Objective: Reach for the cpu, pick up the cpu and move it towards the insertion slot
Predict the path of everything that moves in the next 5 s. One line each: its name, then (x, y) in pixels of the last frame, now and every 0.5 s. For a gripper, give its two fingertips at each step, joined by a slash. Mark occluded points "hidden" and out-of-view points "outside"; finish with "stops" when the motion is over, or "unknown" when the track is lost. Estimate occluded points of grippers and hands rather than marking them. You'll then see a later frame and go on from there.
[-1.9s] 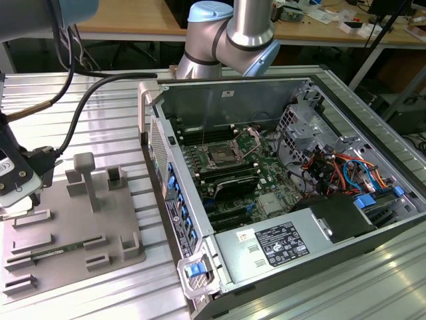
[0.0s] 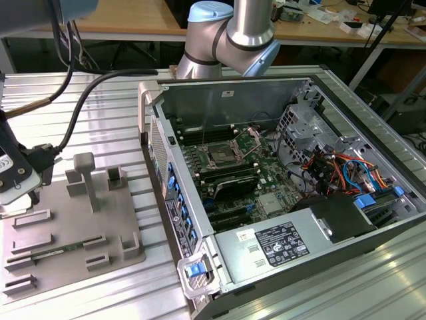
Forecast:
silver square CPU: (12, 202) (12, 202) (12, 202) (11, 201) (10, 199) (9, 198) (9, 197) (8, 196) (7, 195) stops
gripper: (36, 199)/(0, 206) (35, 199)/outside (35, 199)/outside (35, 198)/outside (34, 197)/outside (33, 196)/outside (32, 195)/outside (32, 194)/outside (31, 192)/outside stops

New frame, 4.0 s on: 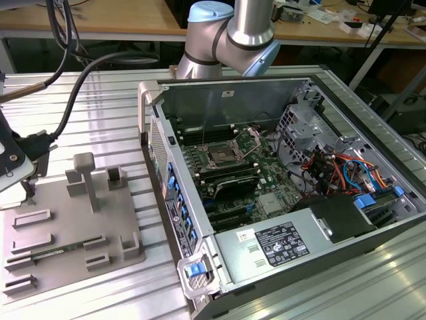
silver square CPU: (7, 195) (6, 193) (6, 192) (5, 191) (4, 190) (3, 189) (3, 188) (2, 186) (1, 184) stops
gripper: (31, 192)/outside (30, 191)/outside (30, 190)/outside (29, 189)/outside (28, 188)/outside (28, 187)/outside (27, 186)/outside (27, 185)/outside (26, 183)/outside stops

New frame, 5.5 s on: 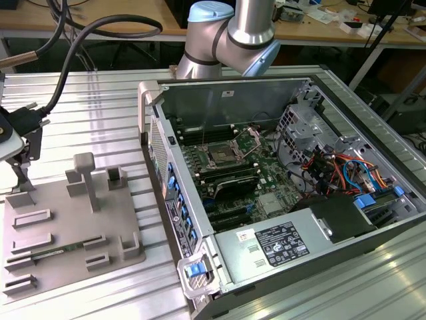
silver square CPU: (0, 180) (0, 180) (0, 179) (0, 178) (0, 177) (0, 175) (0, 173) (0, 172) (0, 170) stops
gripper: (23, 179)/outside (23, 178)/outside (23, 178)/outside (23, 178)/outside (21, 175)/outside (20, 173)/outside (20, 172)/outside (19, 171)/outside (18, 169)/outside stops

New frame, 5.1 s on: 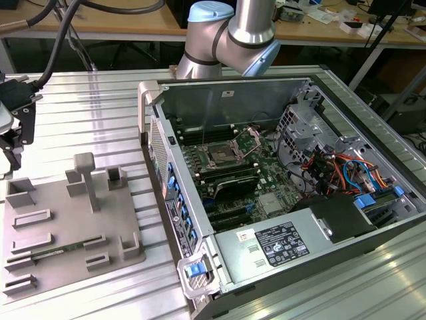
silver square CPU: (0, 167) (0, 165) (0, 163) (0, 162) (0, 160) (0, 158) (0, 156) (0, 154) (0, 152) stops
gripper: (17, 166)/outside (16, 164)/outside (16, 163)/outside (15, 161)/outside (15, 160)/outside (14, 158)/outside (12, 156)/outside (11, 154)/outside stops

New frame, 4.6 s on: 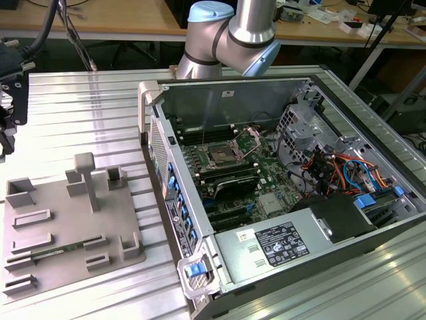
silver square CPU: (0, 150) (0, 150) (0, 149) (1, 148) (2, 147) (12, 145) (24, 144) (36, 142) (47, 140) (57, 138) (62, 138)
gripper: (10, 151)/outside (10, 151)/outside (15, 150)/outside (21, 149)/outside (27, 148)/outside (34, 147)/outside (47, 146)/(4, 152) (61, 144)/(19, 149) (71, 141)/(31, 147) (79, 140)/(40, 145) (84, 139)/(45, 145)

